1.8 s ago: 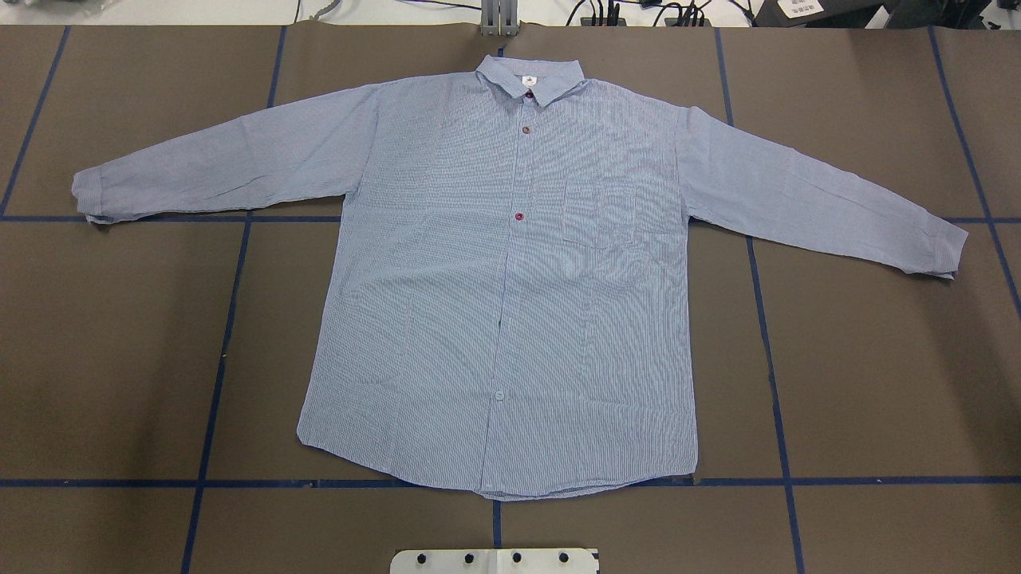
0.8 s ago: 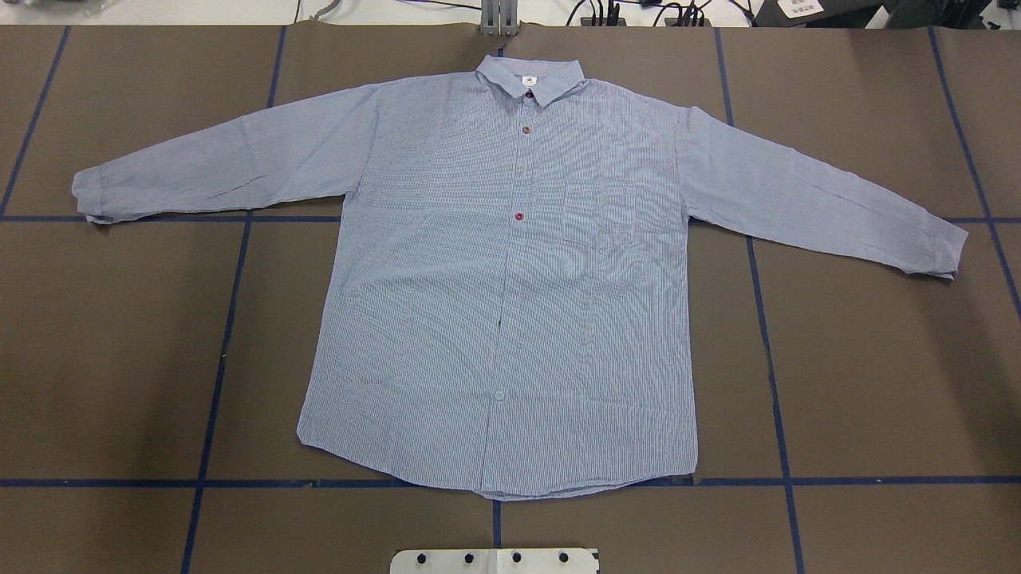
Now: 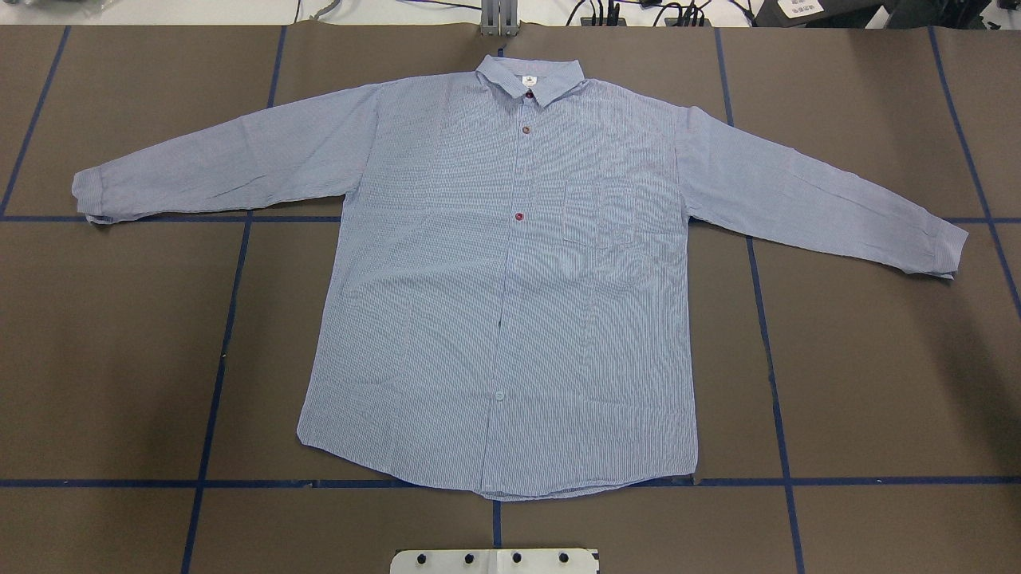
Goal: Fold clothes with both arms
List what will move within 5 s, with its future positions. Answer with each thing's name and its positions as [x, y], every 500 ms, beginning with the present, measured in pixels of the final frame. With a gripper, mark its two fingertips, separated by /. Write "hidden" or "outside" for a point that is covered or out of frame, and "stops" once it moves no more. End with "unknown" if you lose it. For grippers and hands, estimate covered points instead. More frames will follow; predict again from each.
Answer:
robot's right gripper: outside [970, 243]/outside [931, 263]/[987, 263] [925, 261]/[978, 261] [923, 256]/[965, 257] [939, 263]/[978, 264] [942, 263]/[976, 264] [942, 263]/[973, 264] stops

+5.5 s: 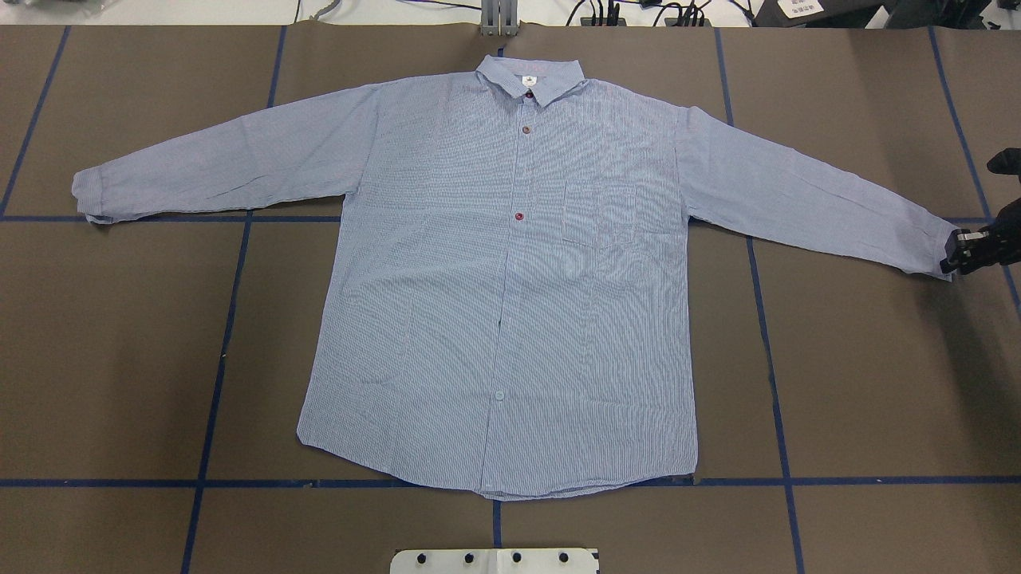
blue striped shirt: [514, 265] [514, 265] [514, 265] [513, 264] [509, 264] [489, 268] [482, 268] stops
robot's right gripper: [943, 267]/[964, 268] [951, 268]/[954, 268] [958, 260]/[958, 260] [954, 225]/[955, 225] [888, 164]/[888, 164] [717, 109]/[717, 109] [570, 64]/[571, 64] [498, 73]/[498, 73] [464, 120]/[464, 120] [412, 133]/[416, 132] [374, 146]/[423, 134]

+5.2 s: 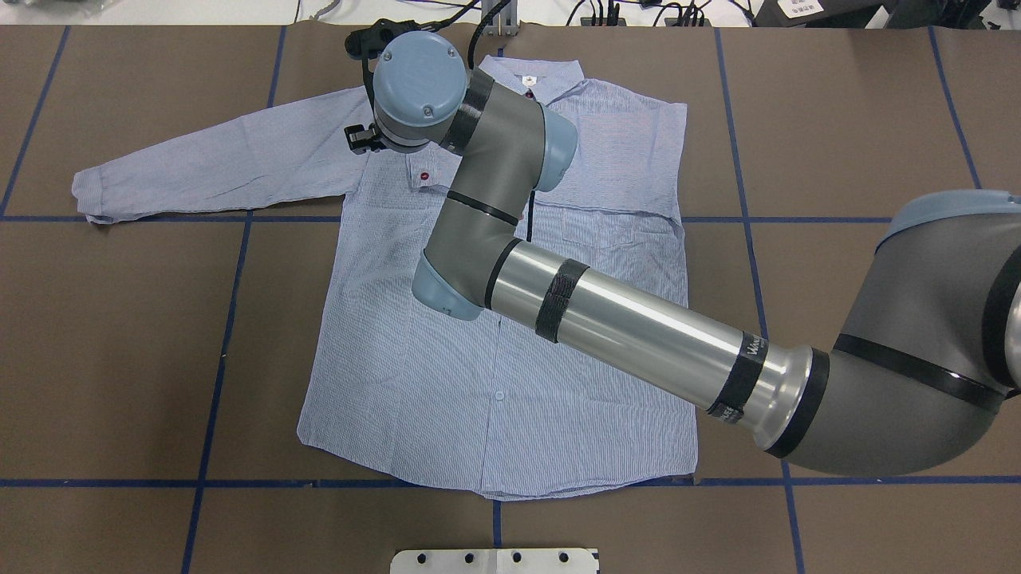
robot's left gripper: outside outside outside outside/[23, 171] outside/[42, 167] [30, 193]/[83, 180] [52, 202]/[100, 191] [72, 202]/[95, 197] [79, 202]/[88, 200] [93, 197]/[93, 197] [137, 163]/[137, 163]
robot's right gripper: [369, 145]/[428, 133] [417, 132]/[481, 124] [539, 123]/[608, 118] [677, 130]/[747, 119] [763, 148]/[831, 131] [767, 150]/[836, 133] [764, 149]/[833, 132] [763, 147]/[832, 130] [763, 147]/[832, 130] [765, 148]/[834, 131] [776, 157]/[844, 141]

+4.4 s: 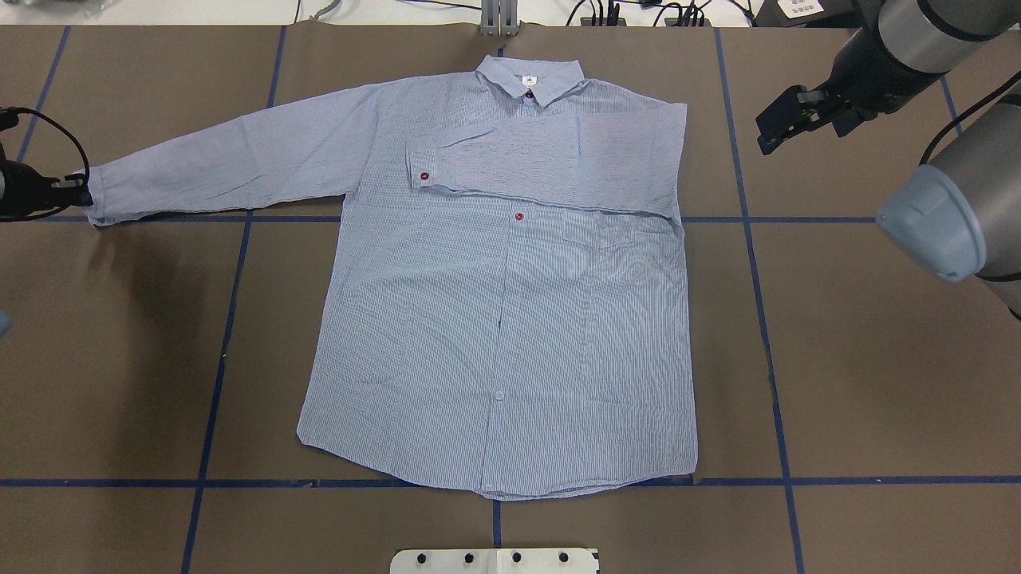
blue striped shirt: [480, 269] [484, 271] [489, 273] [498, 278] [508, 282] stops
robot's left gripper: [87, 200]/[88, 200] [123, 176]/[123, 176] [200, 123]/[200, 123] [343, 104]/[343, 104] [474, 68]/[474, 67] [512, 55]/[512, 55] [539, 105]/[540, 105] [566, 153]/[567, 153] [583, 184]/[592, 177] [580, 207]/[627, 179] [536, 207]/[590, 179]
robot's right gripper: [764, 147]/[833, 131] [772, 154]/[840, 138] [798, 176]/[866, 162] [832, 199]/[901, 186] [861, 216]/[930, 201] [864, 218]/[933, 203] [865, 219]/[934, 204] [864, 218]/[933, 203] [864, 219]/[933, 205] [858, 213]/[927, 199] [827, 208]/[894, 200]

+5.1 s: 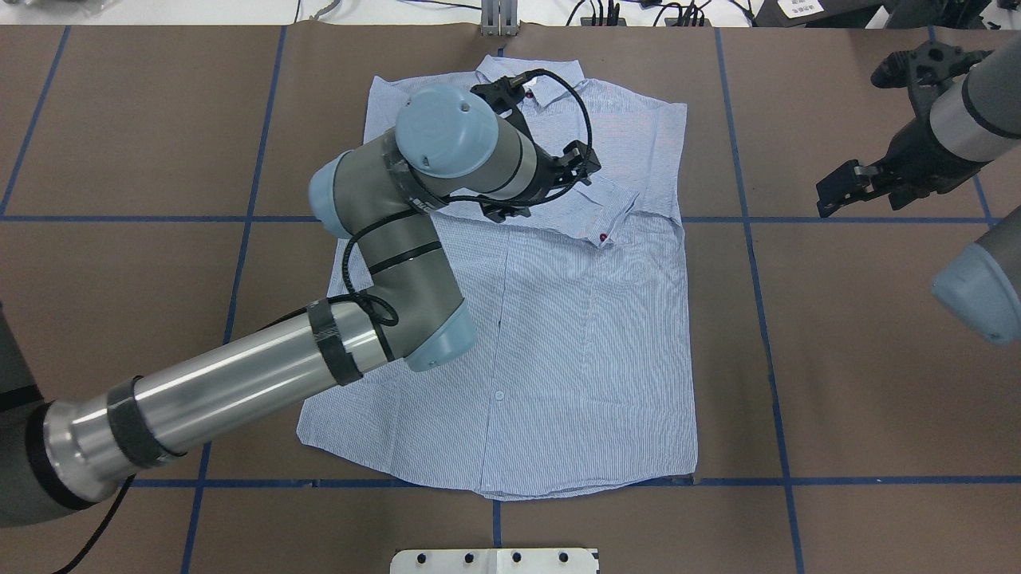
robot's left gripper: [525, 208]/[580, 181] [408, 210]/[469, 193] [343, 225]/[409, 213] [332, 230]/[399, 218] stops
robot's right gripper: [820, 212]/[887, 205] [749, 260]/[811, 264] [704, 326]/[767, 332] [678, 399]/[742, 406] [674, 437]/[736, 443] [670, 449]/[726, 453] [667, 456]/[720, 459] [671, 459]/[716, 462] [676, 460]/[709, 462] [681, 460]/[701, 461] [687, 460]/[688, 460]

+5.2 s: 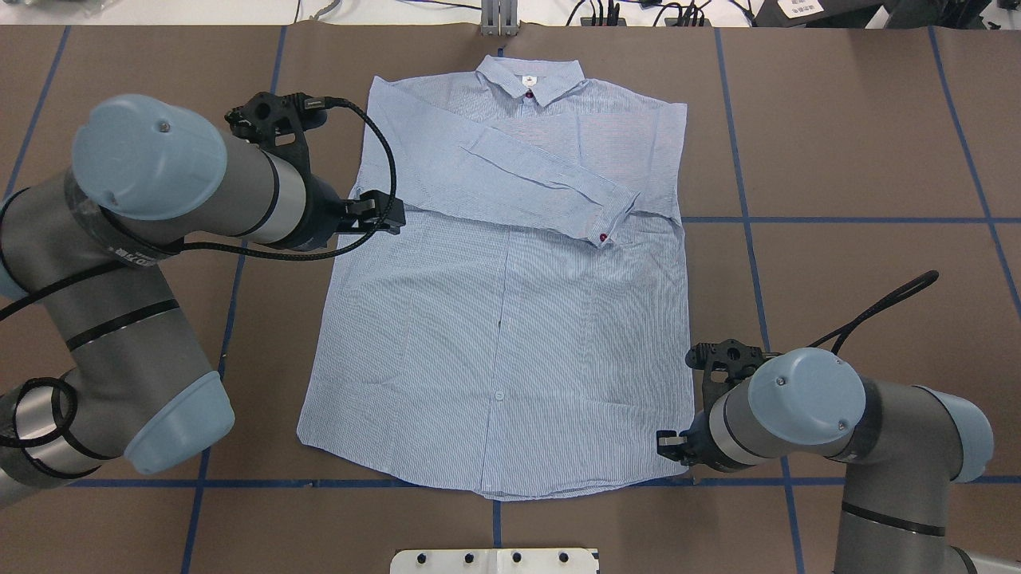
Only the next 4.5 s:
robot's left gripper: [328, 238]/[394, 226] [301, 281]/[366, 271] [294, 355]/[357, 346] [285, 382]/[347, 376] [286, 393]/[343, 388] [292, 403]/[340, 400] [298, 405]/[335, 402] [296, 405]/[332, 403] stops
robot's right gripper: [685, 457]/[686, 457] [682, 443]/[683, 443] [681, 433]/[682, 433] [681, 430]/[682, 430] stops

